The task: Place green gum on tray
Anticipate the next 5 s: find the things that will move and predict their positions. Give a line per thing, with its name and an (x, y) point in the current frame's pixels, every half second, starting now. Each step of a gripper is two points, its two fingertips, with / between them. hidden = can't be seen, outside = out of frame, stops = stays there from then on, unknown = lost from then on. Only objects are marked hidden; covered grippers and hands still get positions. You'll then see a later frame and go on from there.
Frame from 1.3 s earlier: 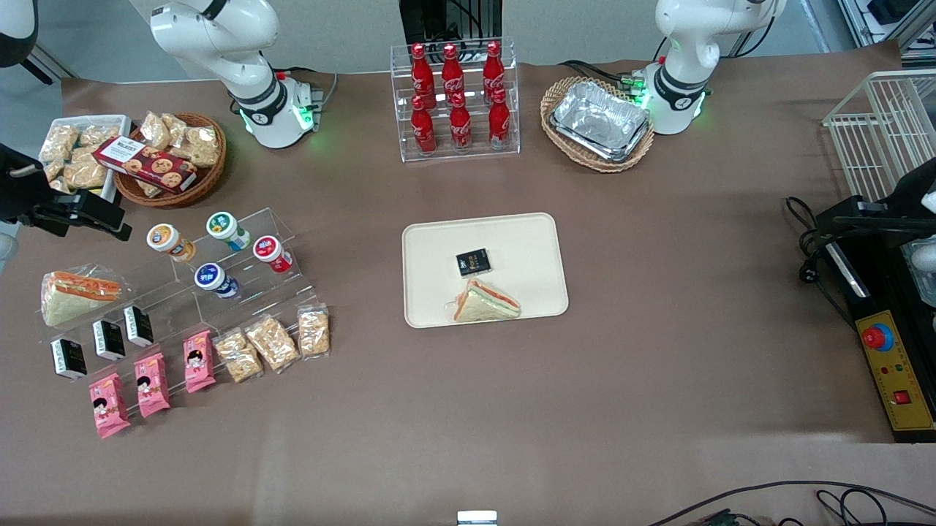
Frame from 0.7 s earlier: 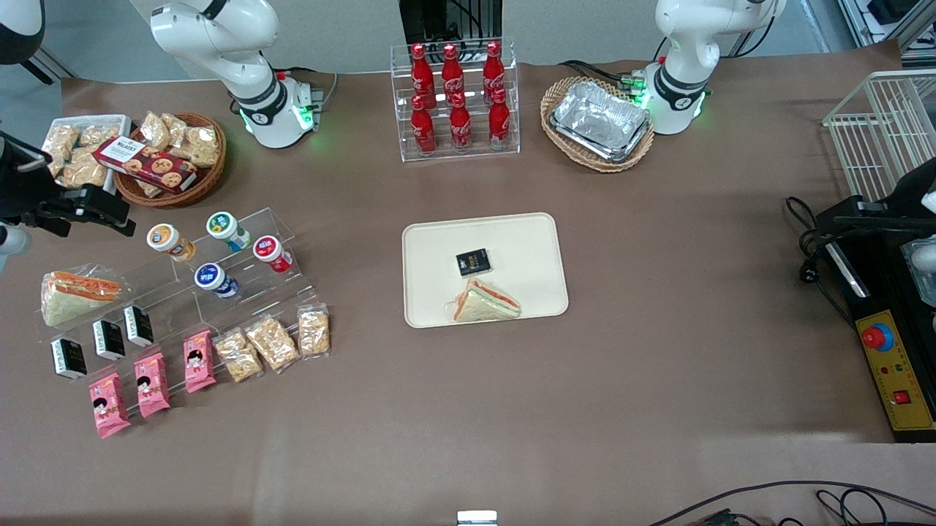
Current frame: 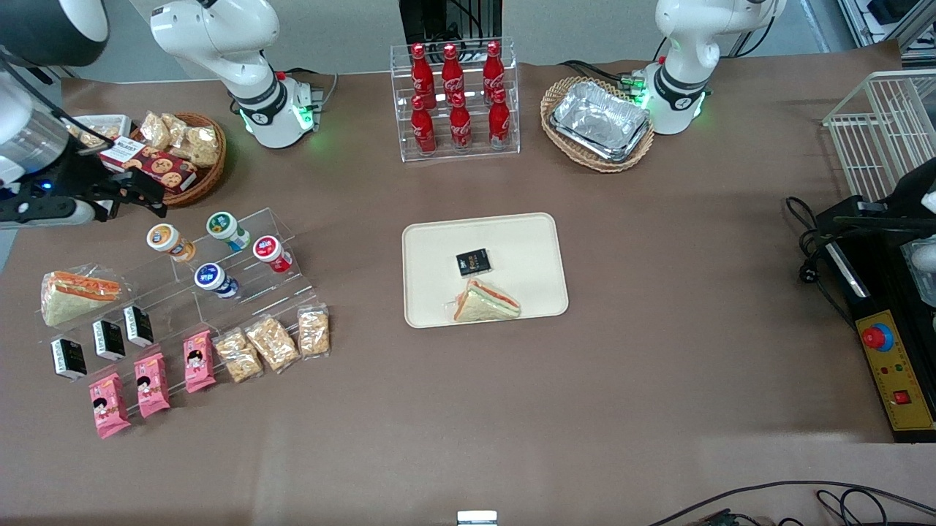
gripper: (112, 217)/(165, 213) (141, 226)/(190, 222) (169, 238)/(214, 234) (188, 239)/(230, 235) (195, 231)/(236, 227) (196, 234)/(237, 230) (206, 235)/(238, 233) (206, 235)/(238, 232) (201, 233)/(242, 230) (206, 233)/(241, 230) (211, 234)/(236, 232)

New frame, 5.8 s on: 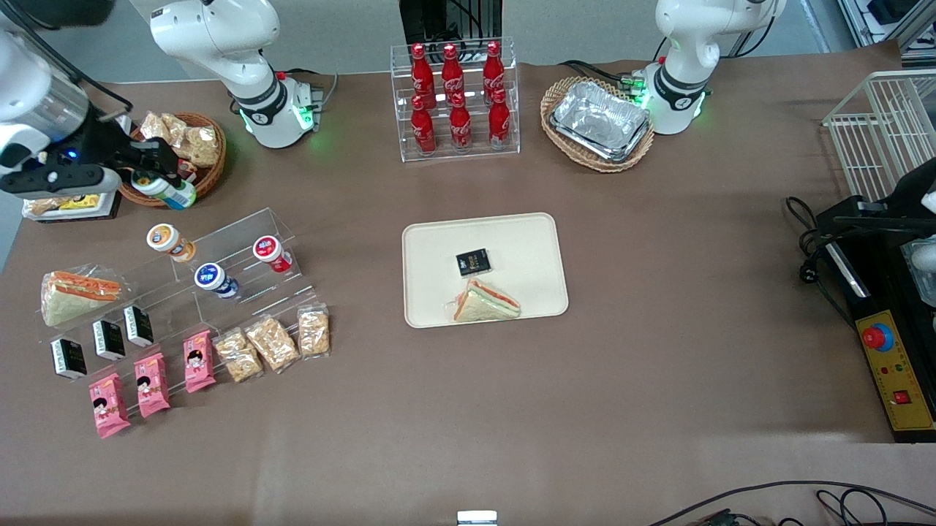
green-lidded gum bottle: (165, 188) (264, 191) (322, 211) (379, 231) (411, 253) stops
gripper: (147, 186)/(179, 182) (249, 186)/(279, 189) (333, 223)/(359, 230) (380, 231)/(401, 240) (402, 245)/(421, 255) (402, 248)/(420, 258) (397, 244)/(427, 261) (397, 245)/(430, 261) (382, 202)/(425, 218) (299, 132)/(356, 137) (133, 167)/(195, 160)

